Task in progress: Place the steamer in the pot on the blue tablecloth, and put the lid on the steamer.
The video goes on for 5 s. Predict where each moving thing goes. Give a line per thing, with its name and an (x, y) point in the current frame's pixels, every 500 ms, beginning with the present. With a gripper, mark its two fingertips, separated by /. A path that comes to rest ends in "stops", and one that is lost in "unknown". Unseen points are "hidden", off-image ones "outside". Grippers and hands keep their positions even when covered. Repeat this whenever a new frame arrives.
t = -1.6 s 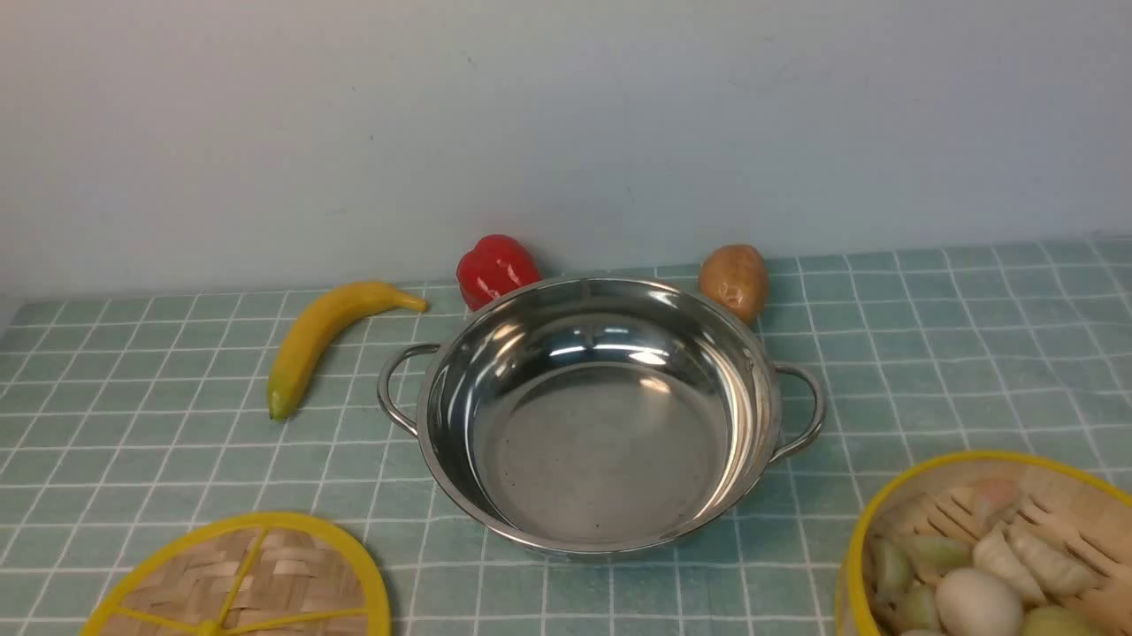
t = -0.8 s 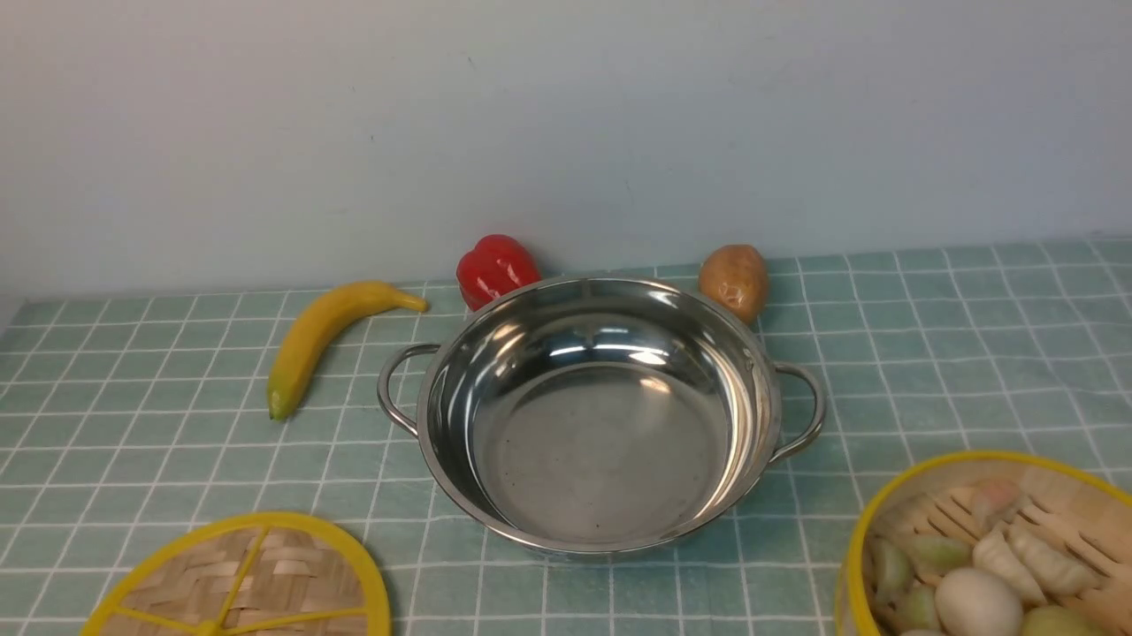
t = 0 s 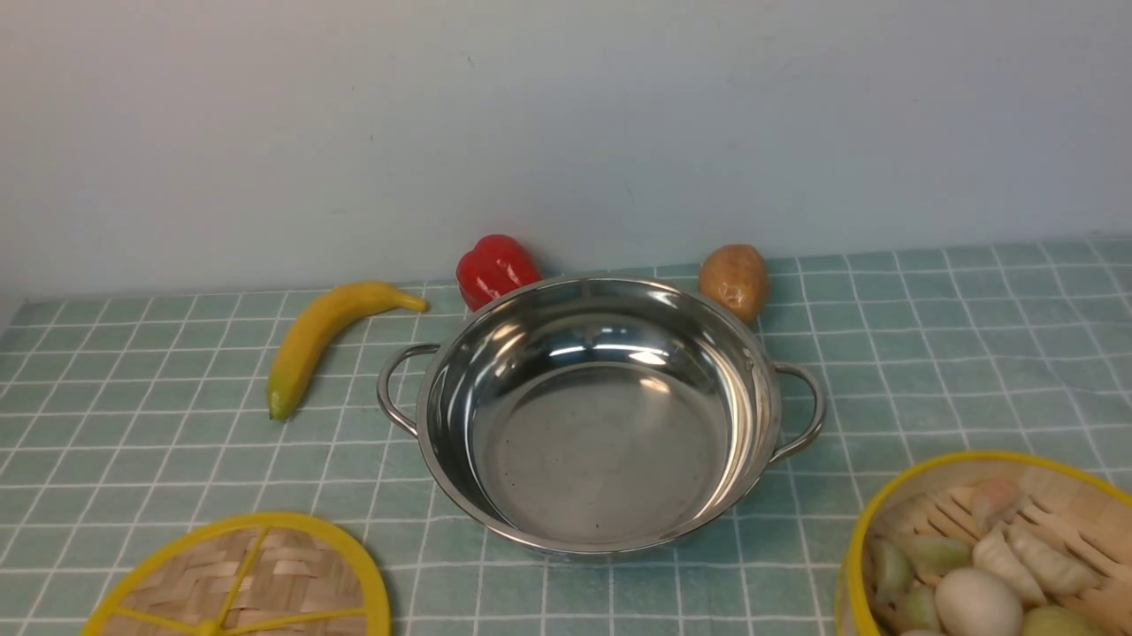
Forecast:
yellow-rimmed bamboo steamer with dumplings: (1012, 594) (1012, 594) (1012, 594) (1012, 594) (1012, 594) (1012, 594) (1012, 594) (1012, 594) (1012, 594) (1033, 594) (1016, 496)

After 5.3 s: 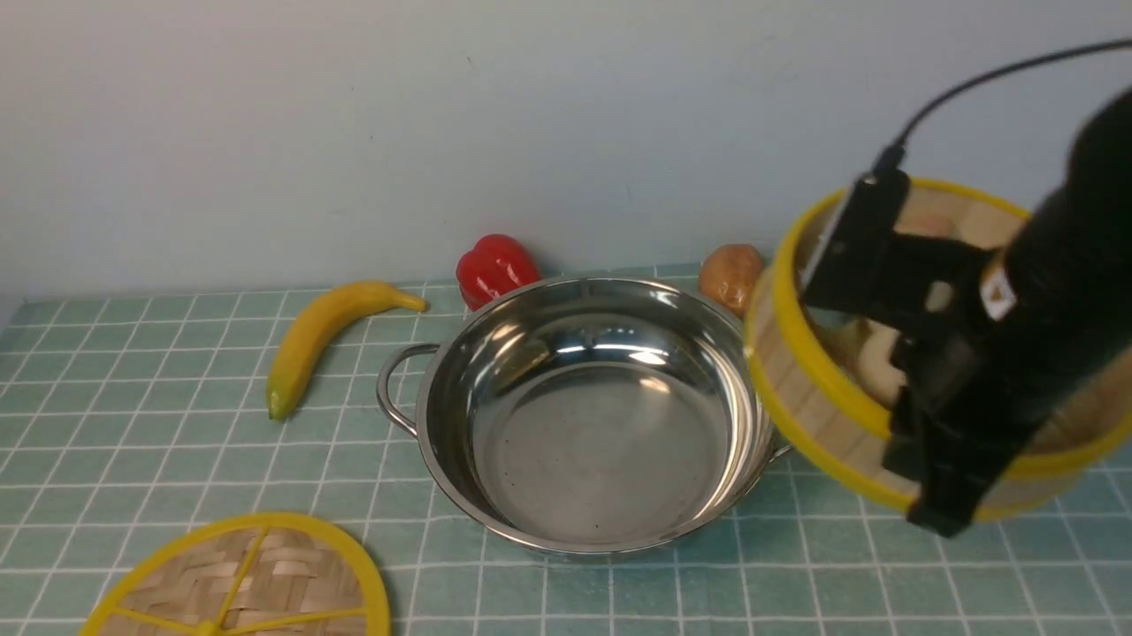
yellow-rimmed bamboo steamer with dumplings: (943, 348) (830, 368) (718, 388) (605, 408) (603, 412) stops
robot's right gripper: (919, 455)/(925, 440) (616, 412)/(618, 397) (596, 475)/(598, 461) (596, 487)/(598, 473) (604, 506)/(606, 493) (566, 418)/(584, 349) (671, 2)/(672, 1) outside outside outside outside

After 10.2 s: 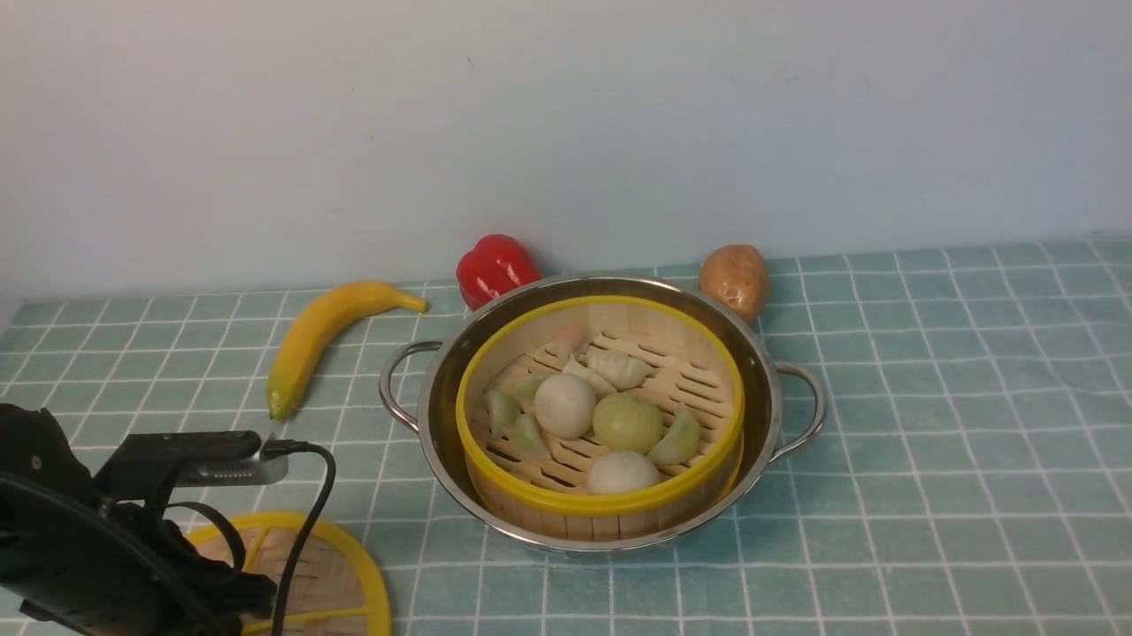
yellow-rimmed woven bamboo lid: (232, 629) (225, 527) (319, 339) (588, 371) (603, 371) (595, 374) (596, 380) (594, 358) (591, 364) stops
robot's left gripper: outside (210, 603)/(226, 604) (253, 299)/(267, 308) (584, 335)/(590, 349) (584, 328)/(589, 342) (579, 330)/(585, 344) (584, 343)/(591, 356) (582, 317)/(589, 330) (576, 325)/(583, 339) stops

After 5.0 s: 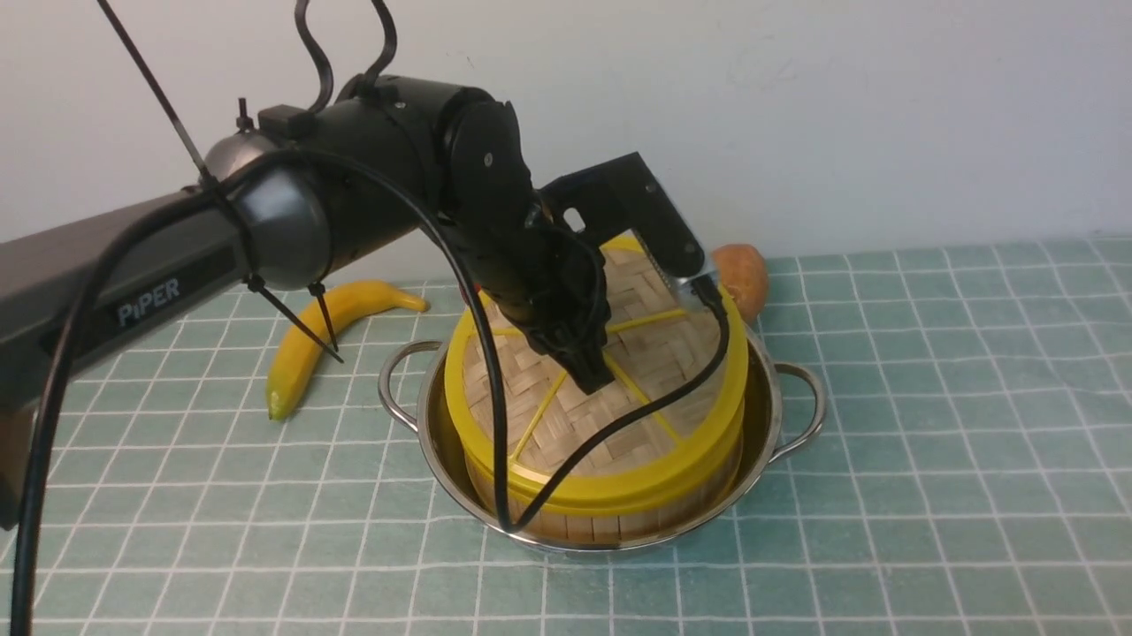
yellow-rimmed woven bamboo lid: (596, 371) (596, 376) (597, 388) (598, 396) (598, 396) (603, 392) stops
robot's left gripper: (583, 328)/(589, 342) (583, 327)/(590, 341) (584, 318)/(594, 337) (583, 306)/(599, 338) (590, 303)/(609, 333) (586, 328)/(606, 355) (579, 257)/(602, 285) (498, 27)/(543, 46) (397, 15)/(445, 31) outside/(26, 400) outside

